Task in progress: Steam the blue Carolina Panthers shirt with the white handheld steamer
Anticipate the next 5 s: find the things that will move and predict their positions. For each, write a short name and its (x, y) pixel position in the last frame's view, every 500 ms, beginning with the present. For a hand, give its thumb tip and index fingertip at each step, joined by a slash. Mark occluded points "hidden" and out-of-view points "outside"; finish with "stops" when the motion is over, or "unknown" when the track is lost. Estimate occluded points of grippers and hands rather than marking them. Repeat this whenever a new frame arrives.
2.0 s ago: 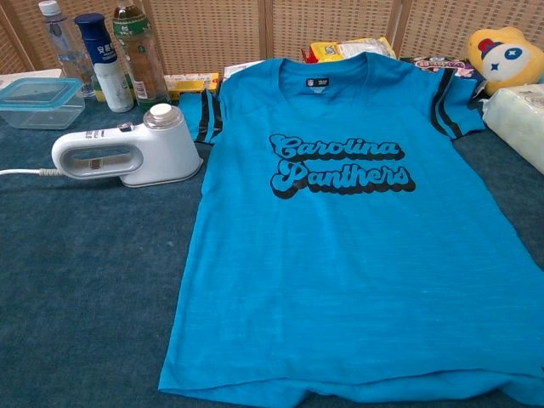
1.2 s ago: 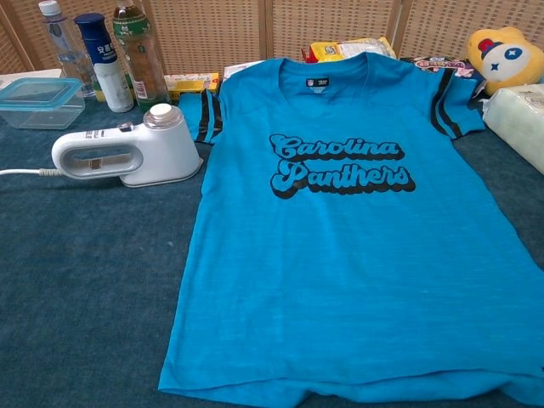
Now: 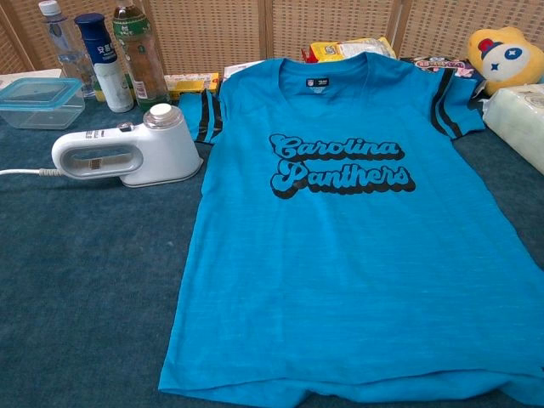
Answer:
left robot hand: outside outside outside outside outside outside outside outside outside (3, 150)/(27, 76) (82, 156)/(103, 98)
right robot hand: outside outside outside (542, 327)/(521, 267) (542, 326)/(508, 287) (535, 317)/(498, 291) (517, 298)/(497, 288) (498, 290)/(483, 282) (492, 284)/(478, 277) (496, 280)/(480, 274) (496, 276)/(480, 269)

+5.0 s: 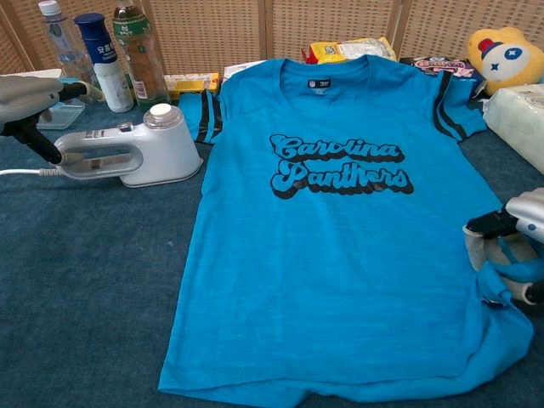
white handheld steamer: (133, 150) (133, 149) (137, 146) (138, 143) (139, 139) (164, 139) (234, 171) (285, 191) (303, 199) (273, 181) (263, 170)
left robot hand: (82, 156)/(103, 98) (107, 156)/(126, 104) (119, 156)/(134, 114) (125, 148)/(139, 119) (127, 141)/(141, 114) (151, 140)/(168, 111) (216, 171)/(235, 146) (266, 190)/(286, 163) (284, 197)/(307, 169) (255, 179)/(279, 153) (245, 168)/(268, 143)
right robot hand: (496, 276)/(480, 269) (506, 269)/(489, 262) (506, 264)/(490, 258) (510, 259)/(494, 252) (512, 256)/(496, 249) (508, 256)/(492, 249) (496, 259)/(481, 251) (498, 257)/(483, 250) (500, 255)/(484, 248) (495, 256)/(480, 249) (495, 256)/(481, 249)

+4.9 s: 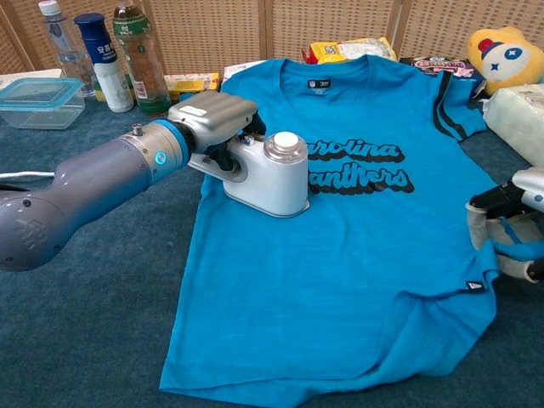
white handheld steamer: (253, 168) (300, 177) (306, 166) (297, 158) (301, 176) (280, 201) (259, 224) (277, 222) (300, 197) (288, 168) (269, 151)
left robot hand: (236, 167)/(259, 141) (280, 175)/(302, 149) (284, 165)/(304, 139) (276, 159)/(293, 132) (279, 175)/(301, 148) (258, 196)/(287, 168) (233, 212)/(271, 183) (251, 211)/(285, 183) (276, 192)/(302, 164) (263, 167)/(285, 140) (245, 150)/(264, 124)
right robot hand: (494, 256)/(479, 249) (500, 254)/(485, 247) (508, 248)/(492, 241) (508, 249)/(492, 242) (504, 254)/(488, 247) (495, 259)/(481, 251) (485, 263)/(474, 256) (494, 260)/(481, 252) (508, 253)/(494, 246) (514, 250)/(499, 243) (515, 251)/(499, 244)

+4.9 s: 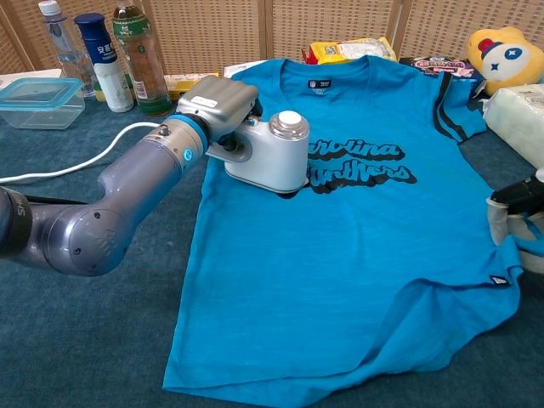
white handheld steamer: (263, 148) (293, 162) (334, 190) (347, 232) (289, 233) (195, 172) (139, 134) (141, 130) (156, 136) (162, 142) (160, 145)
left robot hand: (239, 147)/(258, 121) (269, 162)/(289, 136) (307, 187)/(331, 159) (318, 221)/(351, 193) (262, 220)/(299, 192) (175, 163)/(208, 132) (124, 128)/(150, 98) (126, 125)/(148, 100) (140, 135)/(159, 109) (148, 145)/(165, 116) (141, 149)/(166, 112)
right robot hand: (514, 251)/(499, 244) (517, 253)/(501, 246) (520, 253)/(504, 246) (516, 256)/(500, 249) (500, 263)/(487, 255) (499, 267)/(487, 259) (507, 263)/(492, 256) (514, 258)/(499, 251) (518, 261)/(503, 255) (521, 270)/(498, 253) (529, 280)/(467, 218)

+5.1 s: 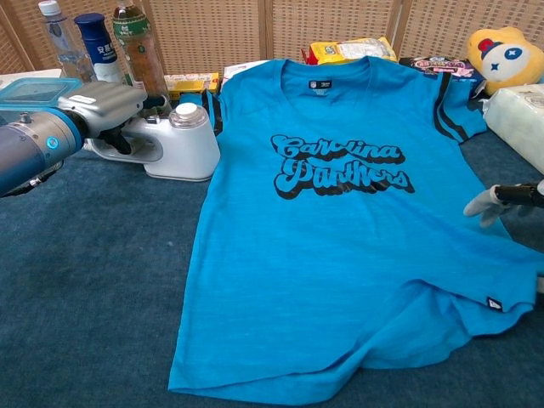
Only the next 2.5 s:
left robot hand: (139, 150)/(167, 110) (126, 152)/(162, 97) (109, 152)/(147, 79) (41, 145)/(69, 70) (0, 140)/(22, 66) outside
right robot hand: (531, 281)/(466, 213) (542, 283)/(468, 209) (542, 277)/(488, 202) outside outside outside

